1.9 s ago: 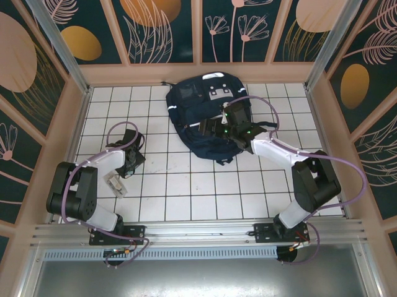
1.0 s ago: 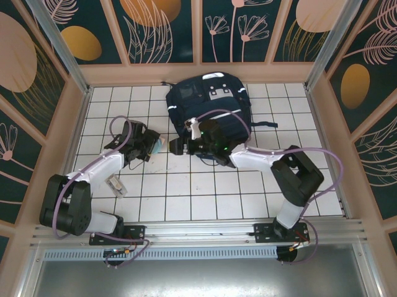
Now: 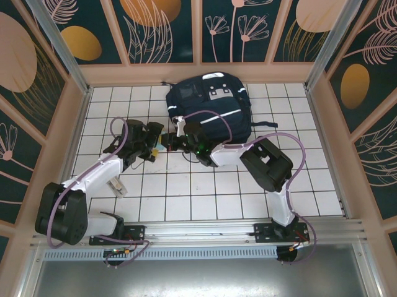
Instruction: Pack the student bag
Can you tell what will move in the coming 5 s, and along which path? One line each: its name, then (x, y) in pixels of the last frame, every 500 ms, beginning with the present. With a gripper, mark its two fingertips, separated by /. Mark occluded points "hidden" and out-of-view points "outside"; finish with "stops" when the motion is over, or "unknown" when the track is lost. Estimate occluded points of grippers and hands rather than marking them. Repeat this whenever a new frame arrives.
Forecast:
navy blue backpack: (209, 116) (209, 116) (209, 116) (209, 116) (208, 116) (208, 116) (203, 114) stops
light blue sticky note pad: (160, 140) (192, 124) (246, 114) (252, 125) (249, 126) (230, 121) (217, 117) (217, 116) (221, 117) hidden hidden
left gripper: (163, 126)/(154, 158) (172, 115)/(166, 126) (219, 115)/(217, 124) (228, 129)/(222, 137) (225, 123)/(218, 131) (225, 114)/(218, 123) (224, 109)/(217, 118) (221, 109)/(216, 119) (220, 112)/(216, 123) (187, 125)/(187, 136) (142, 145)/(145, 155)
right gripper: (161, 135)/(161, 145) (197, 122)/(195, 129) (249, 113)/(246, 122) (256, 123)/(252, 132) (254, 123)/(250, 132) (236, 118)/(233, 125) (223, 115)/(221, 123) (226, 112)/(223, 121) (234, 108)/(230, 118) (236, 105)/(232, 116) (234, 105)/(229, 116)

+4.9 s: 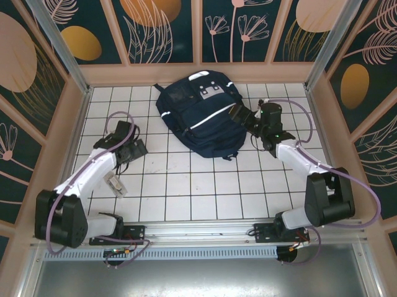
small clear plastic case: (115, 185) (118, 185) (120, 185) (134, 168) (155, 146) (166, 135) (173, 131) (208, 110) (254, 110) (272, 118) (245, 119)
left gripper: (144, 142)/(148, 152) (137, 157)/(134, 168) (129, 172)/(121, 184) (137, 158)/(129, 171) (156, 137)/(148, 149) (167, 127)/(159, 142) (167, 108)/(167, 122) (188, 92)/(191, 105) (223, 112)/(218, 124) (223, 128)/(218, 135) (225, 114)/(219, 123)
right gripper: (235, 104)/(230, 116) (231, 108)/(227, 119) (228, 111)/(223, 122) (210, 118)/(207, 128) (183, 132)/(181, 142) (169, 137)/(168, 147) (178, 135)/(176, 144) (211, 118)/(208, 126) (252, 115)/(248, 123) (269, 121)/(264, 129) (246, 121)/(240, 129)

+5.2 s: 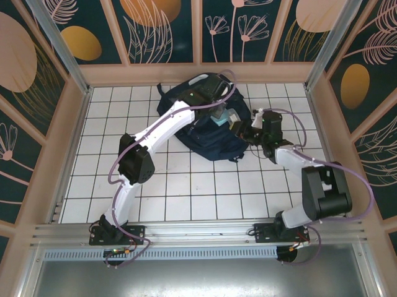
navy blue backpack: (206, 116) (210, 119) (213, 121) (214, 122) (212, 122) (211, 121) (213, 121) (211, 123) stops
light blue sticky note pad: (220, 117) hidden hidden (229, 122) hidden hidden hidden hidden hidden hidden hidden
small clear plastic case: (234, 119) (228, 122) (222, 125) (222, 127) hidden hidden hidden hidden hidden hidden hidden
left gripper: (225, 109)/(219, 118) (225, 106)/(220, 116) (225, 104)/(220, 114) (228, 103)/(224, 114) (205, 99)/(205, 111) (187, 102)/(190, 113) (183, 109)/(187, 119) (181, 121)/(184, 128) (183, 130)/(184, 136) stops
right gripper: (236, 121)/(231, 129) (231, 118)/(229, 128) (226, 115)/(228, 128) (232, 110)/(233, 124) (224, 119)/(220, 132) (212, 130)/(208, 141) (211, 132)/(208, 143) (218, 116)/(215, 126) (217, 110)/(214, 120) (205, 135)/(203, 147) (201, 149)/(201, 156)

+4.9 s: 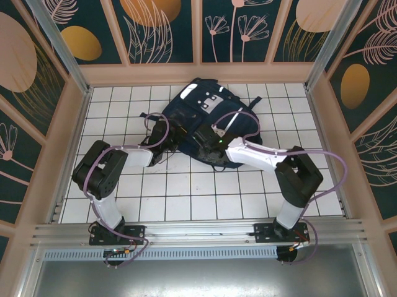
navy blue backpack: (212, 124) (209, 123) (206, 120) (205, 117) (201, 119) (196, 120) (192, 122) (190, 121) (189, 120) (185, 120) (177, 120)
left gripper: (183, 128)/(185, 133) (182, 130)/(185, 135) (180, 123)/(182, 128) (180, 119)/(183, 125) (172, 114)/(174, 120) (172, 123)/(171, 130) (171, 133)/(167, 141) (167, 126)/(165, 133) (162, 119)/(163, 125) (158, 117)/(159, 123) (154, 123)/(153, 129)
right gripper: (200, 148)/(201, 156) (202, 152)/(203, 158) (219, 147)/(222, 153) (225, 140)/(228, 146) (201, 149)/(206, 156) (190, 148)/(195, 155) (178, 147)/(183, 154) (189, 143)/(194, 150) (201, 140)/(205, 146) (200, 138)/(205, 145) (180, 139)/(189, 147)

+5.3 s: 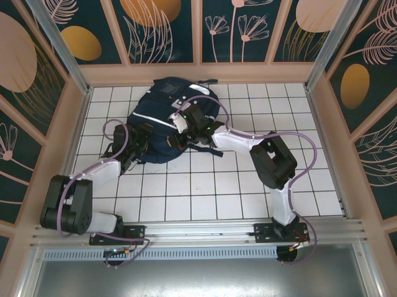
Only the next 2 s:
left gripper: (151, 126)/(150, 132) (155, 131)/(153, 138) (159, 133)/(155, 140) (148, 115)/(151, 125) (110, 131)/(117, 142)
right gripper: (168, 140)/(179, 148) (180, 140)/(188, 147) (188, 139)/(194, 145) (215, 128)/(218, 137) (249, 127)/(248, 139)

